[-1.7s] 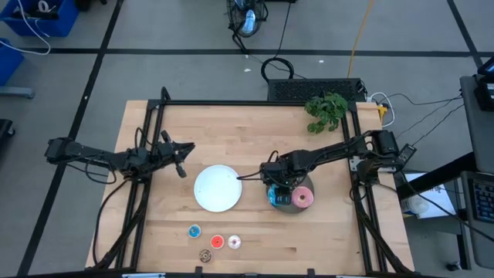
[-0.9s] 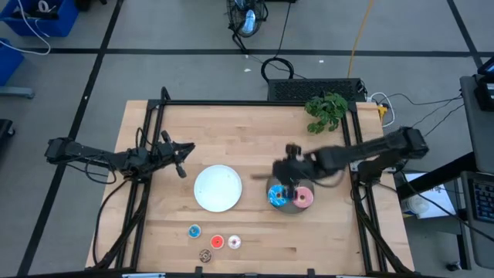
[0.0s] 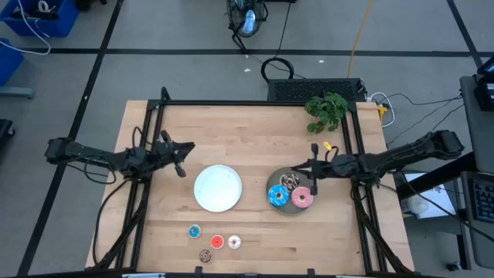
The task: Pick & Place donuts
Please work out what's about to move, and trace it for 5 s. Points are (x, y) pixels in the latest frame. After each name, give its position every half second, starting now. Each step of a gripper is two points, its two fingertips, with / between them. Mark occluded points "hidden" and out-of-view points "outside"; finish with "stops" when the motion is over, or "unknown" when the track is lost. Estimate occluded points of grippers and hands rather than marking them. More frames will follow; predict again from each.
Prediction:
robot's left gripper: (195, 142)/(195, 144) (194, 143)/(194, 145) (198, 148)/(198, 150) (206, 161)/(207, 163) (206, 215)/(206, 217) (195, 230)/(195, 233) (198, 220)/(200, 233) (195, 222)/(197, 238) (193, 222)/(195, 238) (196, 222)/(197, 238) (196, 225)/(197, 233)
robot's right gripper: (290, 167)/(290, 167) (301, 177)/(301, 177) stops

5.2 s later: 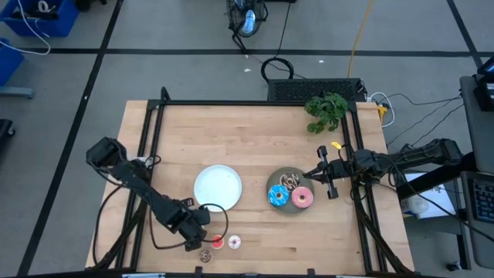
robot's left gripper: (198, 224)/(199, 231) (199, 211)/(200, 218) (205, 188)/(208, 194) (216, 170)/(219, 175) (220, 171)/(222, 176) (220, 173)/(221, 179) (219, 169)/(221, 182) (223, 167)/(223, 184) (226, 200)/(225, 212) (219, 230)/(219, 230) (223, 235)/(221, 244)

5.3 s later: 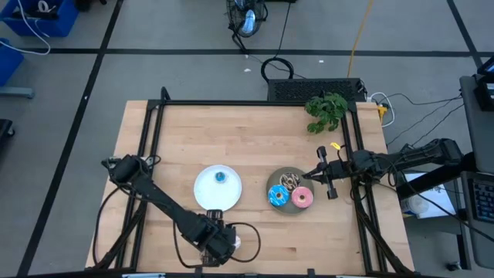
robot's left gripper: (222, 233)/(221, 248) (221, 235)/(221, 252) (218, 231)/(220, 247) (217, 234)/(219, 251) (219, 234)/(220, 251) (219, 232)/(221, 250) (219, 233)/(221, 249) (220, 239)/(220, 246) (217, 218)/(218, 223) (212, 190)/(213, 195) (208, 188)/(209, 192)

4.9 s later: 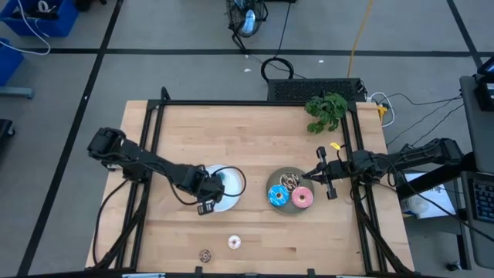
robot's left gripper: (208, 190)/(209, 194) (210, 186)/(211, 190) (209, 185)/(211, 191) (209, 181)/(212, 196) (215, 178)/(219, 196) (218, 205)/(218, 214) (210, 232)/(210, 232) (207, 233)/(207, 234) (211, 226)/(211, 226) (218, 251)/(218, 252) (211, 249)/(211, 258)

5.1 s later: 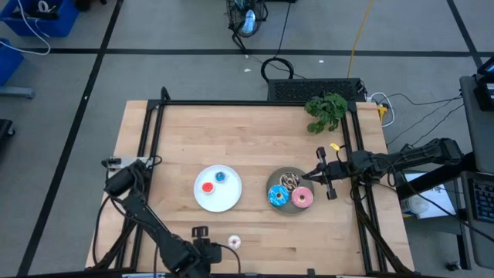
robot's left gripper: (211, 248)/(211, 259) (208, 247)/(208, 266) (207, 248)/(207, 266) (209, 248)/(208, 266) (208, 251)/(208, 260) (208, 247)/(208, 253) (213, 238)/(213, 245) (213, 238)/(213, 244) (213, 238)/(213, 245) (221, 219)/(221, 225) (234, 184)/(233, 190)

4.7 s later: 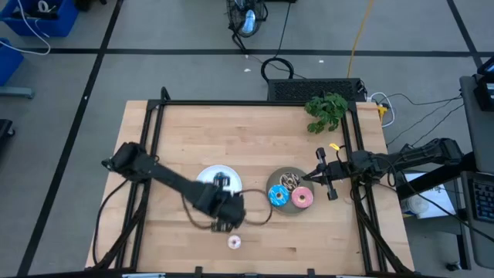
robot's left gripper: (228, 201)/(228, 206) (232, 186)/(232, 191) (227, 188)/(227, 193) (228, 191)/(227, 198) (230, 189)/(228, 199) (230, 187)/(228, 198) (231, 183)/(227, 199) (234, 184)/(235, 199) (234, 219)/(234, 220) (238, 229)/(238, 229) (240, 229)/(240, 229)

